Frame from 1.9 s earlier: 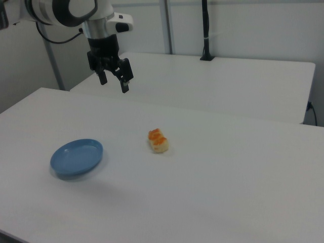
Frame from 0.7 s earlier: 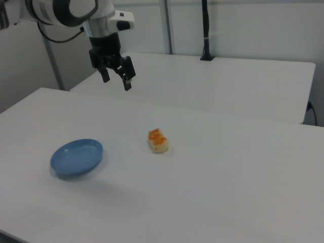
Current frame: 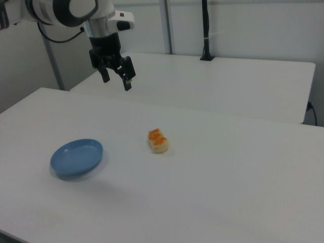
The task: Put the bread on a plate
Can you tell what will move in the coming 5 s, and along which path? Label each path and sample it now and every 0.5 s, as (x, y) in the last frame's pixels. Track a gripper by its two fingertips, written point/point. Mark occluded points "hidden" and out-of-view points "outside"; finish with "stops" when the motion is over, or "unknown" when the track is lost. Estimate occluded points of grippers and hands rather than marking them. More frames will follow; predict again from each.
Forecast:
toasted bread roll: (158, 141) (158, 141) (158, 141) (158, 141) (158, 141) (158, 141) (158, 141) (158, 141) (158, 141) (158, 141) (150, 129)
gripper: (129, 90)/(109, 82) (130, 91)/(110, 84) (135, 94)/(115, 87) (137, 94)/(118, 87) (141, 98)/(121, 93) (159, 104)/(134, 106) (168, 116)/(144, 124) (168, 125)/(146, 133) (164, 130)/(143, 139) (169, 136)/(149, 145) (166, 140)/(158, 143)

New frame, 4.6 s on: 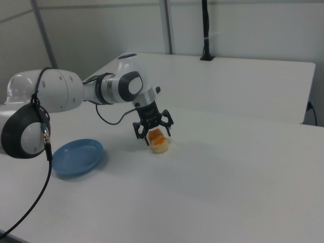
toasted bread roll: (158, 141) (149, 127) (139, 113) (126, 106) (97, 120) (68, 134) (71, 141) (76, 149) (79, 154) stops
gripper: (170, 137)/(150, 145) (166, 139)/(158, 142) (161, 120)/(153, 124) (130, 100)/(121, 101) (91, 112)/(83, 111) (73, 137)/(65, 136) (82, 149)/(75, 149) (88, 150)/(72, 148) (88, 147)/(72, 145) (99, 125)/(83, 122) (119, 98)/(102, 95)

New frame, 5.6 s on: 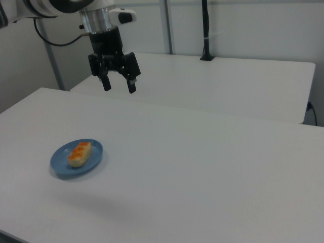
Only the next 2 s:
gripper: (133, 92)/(110, 91) (134, 90)/(112, 87) (136, 88)/(115, 83) (129, 84)/(108, 77) (126, 87)/(105, 80)

